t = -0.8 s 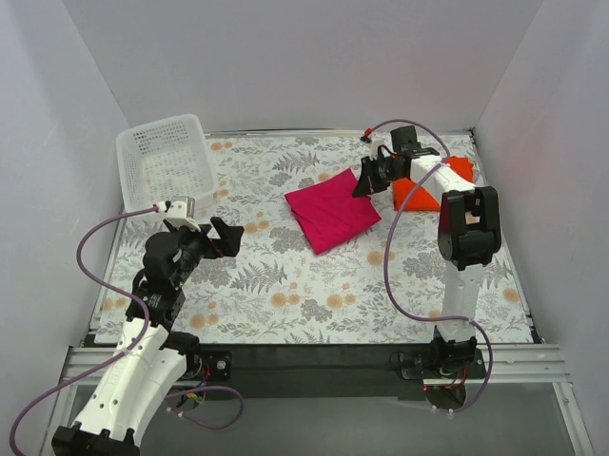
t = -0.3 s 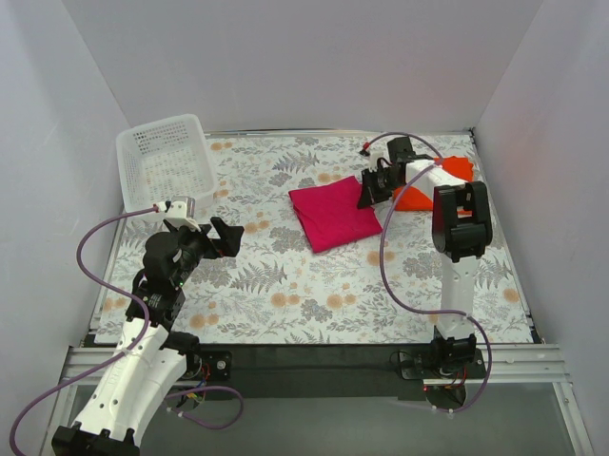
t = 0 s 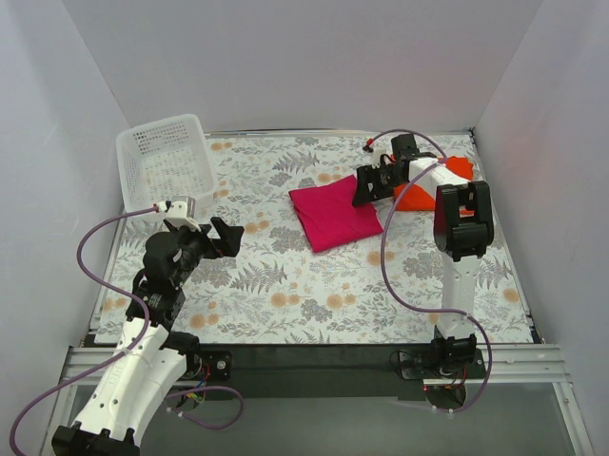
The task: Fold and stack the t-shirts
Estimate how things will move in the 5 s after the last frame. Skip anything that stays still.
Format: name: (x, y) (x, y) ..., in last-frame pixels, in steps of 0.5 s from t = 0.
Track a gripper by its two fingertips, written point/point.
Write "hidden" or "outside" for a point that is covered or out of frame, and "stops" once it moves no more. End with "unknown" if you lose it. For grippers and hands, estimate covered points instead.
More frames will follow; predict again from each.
folded magenta t-shirt: (334, 213) (334, 213) (331, 215) (353, 202) (373, 190) (392, 180) (412, 172) (413, 169) (415, 167) (424, 167) (426, 177)
robot's right gripper: (354, 205)/(368, 201) (346, 204)/(360, 202) (347, 209)/(348, 208) (363, 198)/(364, 198) (383, 177)/(384, 177) (401, 163)/(402, 162) (420, 158)/(421, 158) (419, 157)/(420, 157) (420, 152)/(421, 152) (430, 149)/(431, 149) (435, 165)/(437, 165)

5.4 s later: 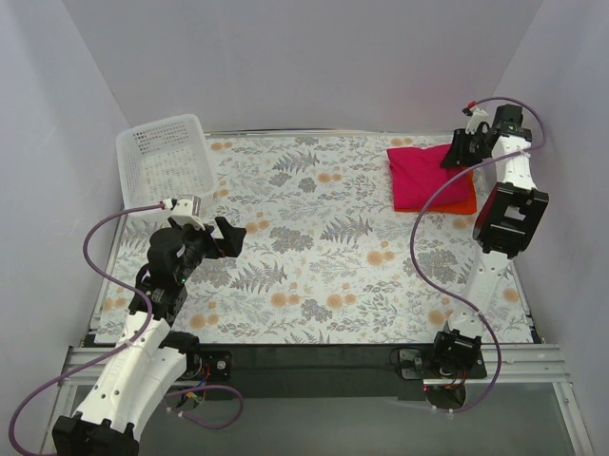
robot's right gripper: (441, 165)/(448, 165) (451, 165)/(471, 163) (448, 152)/(450, 151) (445, 171)/(451, 170) (433, 148)/(439, 147) (393, 164)/(396, 166) (392, 159)/(397, 161) (402, 177)/(411, 174) (423, 194)/(437, 189) (451, 200)/(471, 197) (453, 208)/(480, 204)

